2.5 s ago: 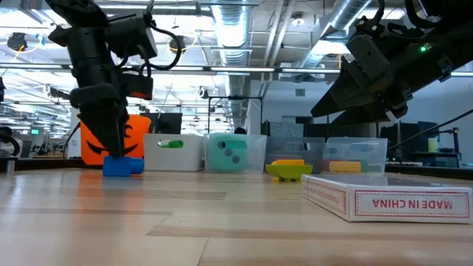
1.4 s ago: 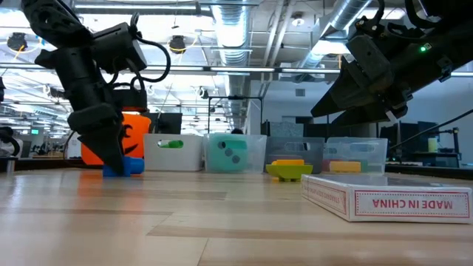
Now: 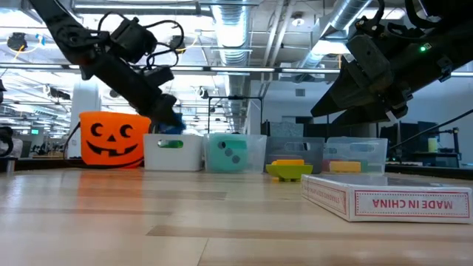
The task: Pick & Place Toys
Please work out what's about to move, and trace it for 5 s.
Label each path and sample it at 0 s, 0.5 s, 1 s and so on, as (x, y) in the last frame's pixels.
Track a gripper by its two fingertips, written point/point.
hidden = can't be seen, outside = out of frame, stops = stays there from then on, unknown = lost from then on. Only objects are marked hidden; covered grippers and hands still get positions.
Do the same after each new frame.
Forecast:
lime green toy block: (289, 172) (289, 172) (289, 172) (289, 172) (289, 172) (289, 172) (289, 172) (289, 172) (279, 172) (268, 171) (268, 171)
robot's left gripper: (175, 121)/(181, 124) (201, 107)/(206, 93) (216, 116)/(220, 107) (224, 122)/(230, 114) (224, 121)/(230, 113) (224, 121)/(230, 113) (224, 121)/(230, 113) (224, 122)/(230, 113) (224, 122)/(229, 114) (223, 123)/(229, 115) (226, 117)/(229, 115)
robot's right gripper: (314, 113)/(333, 125) (314, 113)/(333, 124) (295, 160)/(316, 156) (290, 129)/(304, 124) (310, 145)/(299, 144) (304, 149)/(293, 150) (296, 148)/(289, 148) (301, 163)/(294, 164) (281, 166)/(279, 165) (251, 121)/(251, 121) (264, 117)/(268, 117)

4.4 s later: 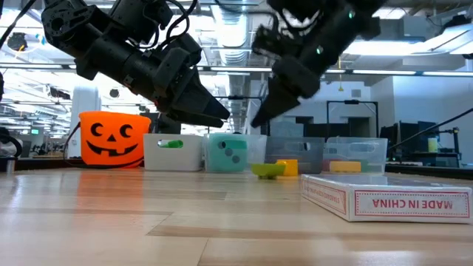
lime green toy block: (268, 171) (268, 171) (268, 171) (268, 171) (268, 171) (268, 171) (268, 152) (269, 133) (275, 115) (305, 101) (335, 87)
robot's left gripper: (223, 123)/(229, 115) (226, 118)/(230, 113) (225, 120)/(230, 121) (224, 116)/(232, 118) (224, 116)/(232, 118) (223, 119)/(231, 121) (221, 122)/(229, 124) (221, 122)/(229, 125) (221, 122)/(229, 125) (225, 97)/(233, 76) (221, 39)/(220, 7)
robot's right gripper: (254, 127)/(254, 127) (258, 116)/(261, 116) (259, 114)/(274, 117) (265, 76)/(289, 87) (293, 115)/(316, 126) (251, 142)/(275, 150) (239, 172)/(264, 178) (244, 177)/(257, 179) (247, 103)/(258, 108) (269, 38)/(277, 43) (317, 94)/(327, 91)

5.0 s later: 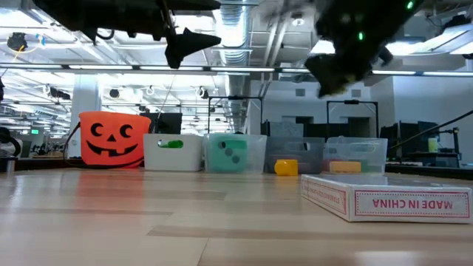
lime green toy block: (335, 87) (340, 123) (346, 160) stops
robot's left gripper: (221, 39)/(220, 7) (214, 64)/(217, 41) (214, 64)/(217, 41) (214, 64)/(217, 42) (214, 61)/(215, 37) (238, 85)/(242, 68) (271, 132)/(290, 132) (275, 142)/(299, 143) (272, 151)/(295, 149) (265, 156)/(287, 155) (276, 167)/(292, 164)
robot's right gripper: (317, 94)/(327, 91) (337, 109)/(347, 104) (329, 124)/(343, 120) (295, 107)/(311, 106) (295, 79)/(313, 84) (294, 84)/(312, 87) stops

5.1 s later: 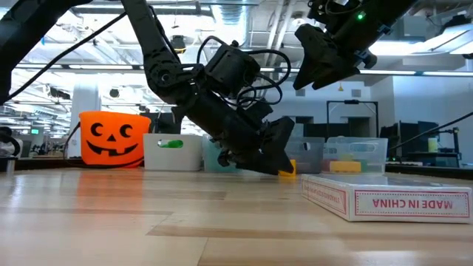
robot's left gripper: (278, 169)/(291, 166) (291, 182)/(291, 182) outside outside (177, 23)/(176, 22) stops
robot's right gripper: (295, 87)/(312, 88) (301, 102)/(317, 103) (291, 135)/(302, 135) (288, 144)/(295, 143) (287, 145)/(294, 147) (287, 145)/(292, 148) (290, 148)/(292, 150) (290, 148)/(294, 147) (292, 141)/(293, 142) (257, 127)/(257, 127) (280, 144)/(280, 144)

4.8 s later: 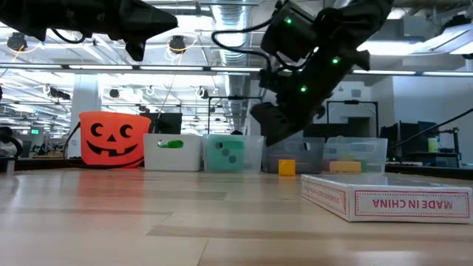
yellow toy block: (287, 168) (286, 168) (266, 168) (253, 169) (253, 169) (253, 169) (253, 169) (250, 161) (235, 117) (225, 62) (218, 16)
robot's left gripper: (177, 21)/(176, 19) (177, 22)/(176, 20) (177, 22)/(176, 20) (177, 22)/(176, 20) (177, 22)/(176, 21) (177, 22)/(176, 21) (177, 20)/(177, 19) (177, 20)/(177, 19) (177, 20)/(177, 19) (177, 32)/(177, 31) (171, 24)/(160, 2)
robot's right gripper: (265, 144)/(265, 144) (289, 157)/(289, 157) (269, 160)/(269, 160) (235, 124)/(235, 124) (250, 126)/(250, 126) (243, 104)/(265, 111) (238, 155)/(270, 159) (242, 174)/(260, 176) (224, 123)/(236, 123) (216, 55)/(226, 52) (224, 26)/(231, 19)

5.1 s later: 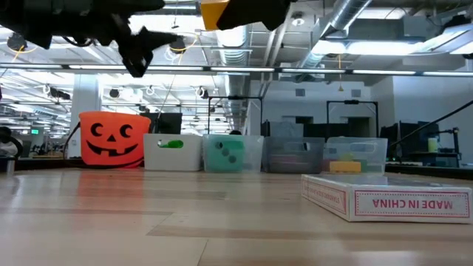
yellow toy block: (217, 14) (205, 4) (199, 1) (199, 9) (203, 29) (197, 83) (184, 124) (178, 142) stops
robot's left gripper: (176, 34)/(164, 6) (192, 40)/outside (200, 28)/outside (220, 39)/outside (217, 24)/(214, 4) (203, 115)/(208, 110) (188, 117)/(198, 115) (205, 120)/(209, 95) (218, 33)/outside (222, 46)/(213, 17) (209, 69)/(196, 36)
robot's right gripper: (223, 25)/(230, 18) (210, 14)/(217, 7) (201, 9)/(208, 4) (201, 10)/(208, 5) (199, 11)/(210, 4) outside outside outside outside outside (287, 15)/(292, 24)

